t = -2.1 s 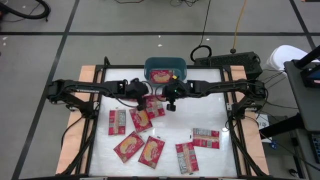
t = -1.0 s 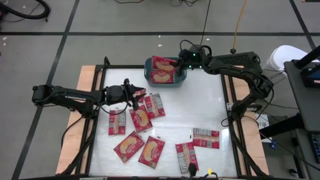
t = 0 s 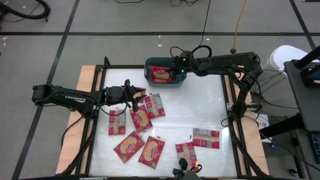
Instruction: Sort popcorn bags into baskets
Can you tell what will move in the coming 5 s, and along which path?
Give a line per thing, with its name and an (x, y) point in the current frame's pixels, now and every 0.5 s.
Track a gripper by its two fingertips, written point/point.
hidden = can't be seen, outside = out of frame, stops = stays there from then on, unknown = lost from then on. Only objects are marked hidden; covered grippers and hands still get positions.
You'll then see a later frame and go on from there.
robot's left gripper: (145, 90)/(147, 95) (144, 91)/(146, 96) (144, 95)/(146, 100) (144, 97)/(146, 102) (144, 96)/(146, 101) (144, 96)/(146, 102) (144, 101)/(145, 107) (146, 103)/(147, 113) (149, 97)/(151, 103) (150, 100)/(150, 102) (150, 103)/(150, 104)
robot's right gripper: (165, 71)/(165, 70) (161, 71)/(163, 68) (157, 100)/(158, 96) (161, 113)/(162, 108) (163, 116)/(164, 110) (158, 117)/(159, 111) (157, 111)/(157, 111) (157, 104)/(157, 104) (157, 101)/(157, 101) (159, 101)/(160, 99) (162, 106)/(164, 99)

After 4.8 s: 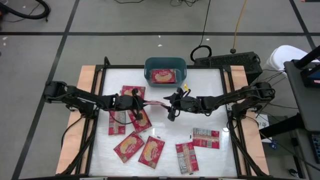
red popcorn bag: (154, 103) (154, 105) (154, 105) (156, 103) (159, 101) (161, 99) (161, 87) (164, 68) (164, 69) (162, 73) (162, 73)
robot's left gripper: (150, 102)/(150, 103) (150, 105)/(150, 105) (150, 105)/(150, 106) (148, 99)/(150, 106) (152, 100)/(153, 107) (155, 102)/(155, 104) (153, 90)/(153, 90) (153, 67)/(153, 68) (156, 68)/(156, 69) (153, 72)/(153, 73) (152, 73)/(152, 74)
robot's right gripper: (161, 105)/(164, 98) (160, 109)/(162, 102) (156, 105)/(156, 104) (158, 101)/(158, 101) (162, 99)/(162, 99) (164, 99)/(164, 98) (170, 92)/(172, 89) (174, 96)/(177, 93) (175, 101)/(177, 97) stops

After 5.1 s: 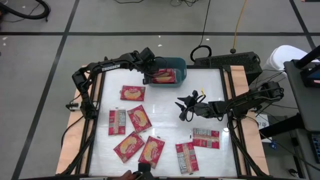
red popcorn bag: (206, 138) (206, 138) (206, 138) (206, 138) (206, 138) (205, 137) (202, 135) (201, 134) (201, 134) (200, 133) (198, 132)
robot's left gripper: (153, 73)/(153, 74) (152, 64)/(153, 69) (153, 70)/(154, 74) (152, 91)/(152, 94) (154, 105)/(154, 108) stops
robot's right gripper: (175, 102)/(177, 99) (175, 102)/(177, 99) (175, 107)/(177, 103) (182, 123)/(183, 119) (195, 140)/(196, 136) (194, 143)/(195, 138) (191, 132)/(193, 126) (190, 126)/(192, 121) (205, 148)/(206, 142) (210, 146)/(210, 139) (207, 142)/(207, 135)

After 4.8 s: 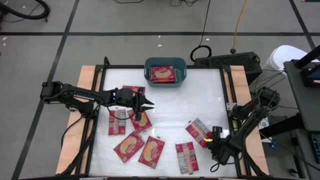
red popcorn bag: (200, 133) (196, 129) (191, 124) (185, 118) (182, 115) (178, 113) (171, 110) (168, 108) (164, 106) (161, 105) (162, 86)
robot's left gripper: (154, 104)/(154, 108) (154, 104)/(154, 108) (155, 109)/(155, 114) (165, 115)/(163, 123) (174, 116)/(172, 124) (177, 114)/(177, 115) (169, 109)/(169, 110) (160, 104)/(160, 105) (160, 104)/(160, 105) (159, 100)/(159, 105) (143, 89)/(146, 94)
robot's right gripper: (209, 144)/(209, 136) (202, 138)/(202, 138) (192, 134)/(192, 134) (184, 127)/(184, 127) (182, 120)/(182, 120) (182, 118)/(182, 118) (177, 111)/(179, 108) (164, 107)/(166, 101) (165, 106)/(166, 102) (167, 103)/(167, 103) (169, 89)/(169, 89)

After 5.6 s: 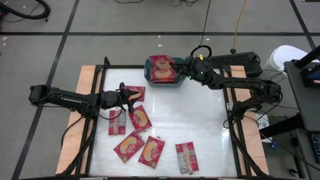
red popcorn bag: (162, 64) (161, 65) (162, 66) (161, 67) (162, 67) (162, 69) (163, 71) stops
robot's left gripper: (140, 93)/(142, 97) (141, 94)/(143, 98) (142, 94)/(143, 98) (142, 93)/(143, 98) (142, 93)/(143, 98) (142, 93)/(143, 98) (142, 93)/(143, 98) (141, 94)/(143, 99) (139, 105)/(140, 109) (130, 113)/(131, 117) (128, 113)/(131, 116)
robot's right gripper: (169, 64)/(169, 63) (167, 63)/(167, 63) (167, 64)/(167, 64) (166, 65)/(166, 65) (166, 67)/(168, 67) (167, 65)/(170, 64) (168, 63)/(172, 61) (159, 76)/(161, 73) (156, 106)/(157, 101) (156, 112)/(157, 107) (155, 114)/(156, 108)

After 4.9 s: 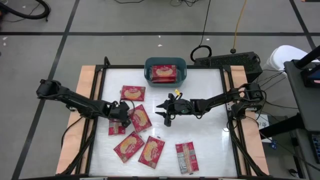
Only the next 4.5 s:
red popcorn bag: (139, 118) (146, 118) (146, 118) (147, 120) (147, 120) (147, 120) (149, 119) (153, 119) stops
robot's left gripper: (127, 113)/(129, 117) (142, 102)/(144, 106) (136, 104)/(138, 107) (155, 104)/(155, 105) (135, 112)/(136, 113) (133, 116)/(135, 123) (134, 119)/(135, 122) (140, 118)/(140, 118) (144, 116)/(144, 116) (141, 119)/(141, 120)
robot's right gripper: (155, 113)/(156, 108) (156, 114)/(157, 109) (160, 111)/(161, 106) (160, 111)/(162, 106) (163, 114)/(165, 109) (163, 115)/(165, 110) (163, 115)/(164, 110) (162, 113)/(164, 108) (162, 109)/(164, 102) (163, 115)/(165, 108)

